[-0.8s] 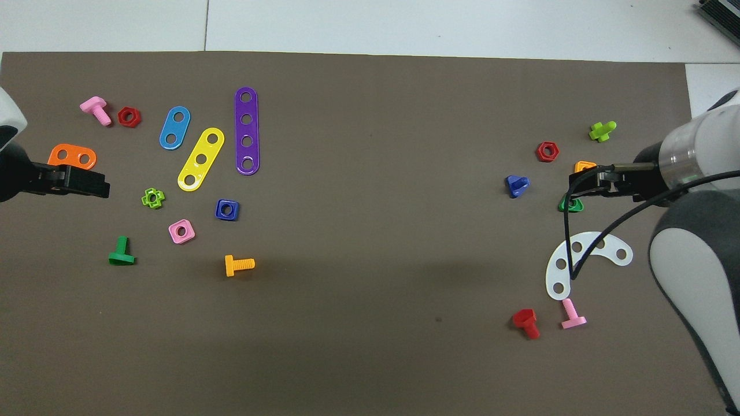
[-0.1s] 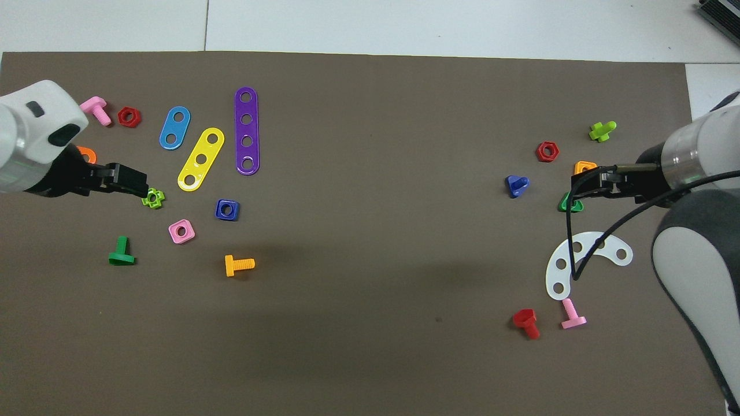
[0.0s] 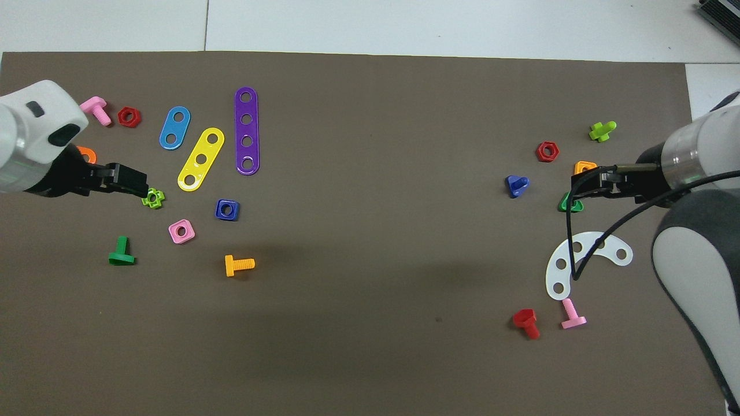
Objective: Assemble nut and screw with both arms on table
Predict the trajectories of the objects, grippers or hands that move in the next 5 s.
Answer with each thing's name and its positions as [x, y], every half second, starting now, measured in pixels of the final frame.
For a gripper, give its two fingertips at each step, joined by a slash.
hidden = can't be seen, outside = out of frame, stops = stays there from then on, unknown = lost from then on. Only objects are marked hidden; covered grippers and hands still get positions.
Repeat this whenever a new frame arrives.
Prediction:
blue square nut: [228, 210] [228, 210] [228, 210] [228, 210] [228, 210] [228, 210] [219, 204] [207, 191] [216, 185] [245, 186] [285, 195]
blue screw: [516, 185] [516, 185] [516, 185] [516, 185] [516, 185] [516, 185] [489, 189] [460, 193] hidden hidden hidden
robot's left gripper: [155, 185]/[102, 184] [214, 181]/[171, 180] [246, 195]/[207, 190] [243, 207]/[210, 200] [236, 206]/[216, 202] [236, 205]/[217, 202] [233, 201]/[214, 198] [212, 185]/[192, 183] [229, 179]/[209, 177] [263, 181]/[243, 180] [302, 187]/[281, 187]
robot's right gripper: [635, 195]/[577, 193] [620, 184]/[566, 182] [578, 167]/[532, 166] [541, 171]/[503, 172] [540, 177]/[504, 179] [526, 180]/[513, 182] [514, 175]/[506, 177] [439, 198]/[430, 197] [383, 232]/[375, 231] [372, 242]/[360, 239] [415, 225]/[372, 213]

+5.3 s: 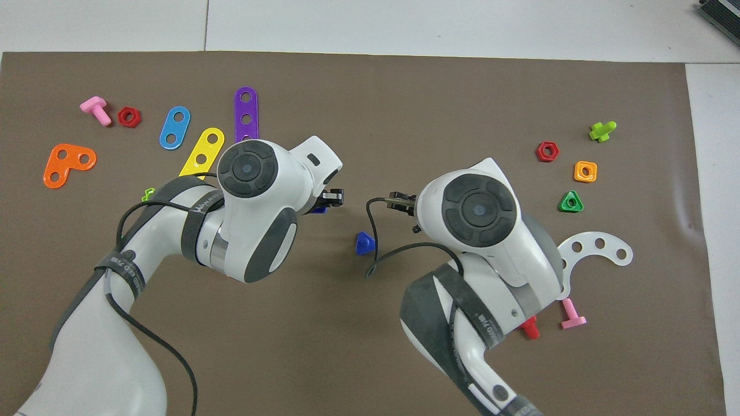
blue square nut: [316, 205] hidden [367, 240] hidden hidden hidden [364, 247] stops
robot's left gripper: [328, 197]/[307, 197] [367, 221]/[345, 220] [377, 233]/[356, 231] [375, 236]/[354, 234] [375, 243]/[355, 240] [379, 243]/[353, 239] [387, 222]/[344, 218] [323, 188]/[282, 185] [238, 208]/[196, 200] [166, 229]/[113, 222] [111, 214]/[46, 209]
robot's right gripper: [453, 215]/[407, 204] [577, 198]/[525, 192] [644, 187]/[588, 184] [655, 185]/[596, 185] [645, 191]/[586, 191] [639, 190]/[580, 189] [641, 191]/[581, 188] [646, 199]/[585, 196] [651, 197]/[589, 194] [655, 202]/[591, 199] [655, 202]/[591, 199]

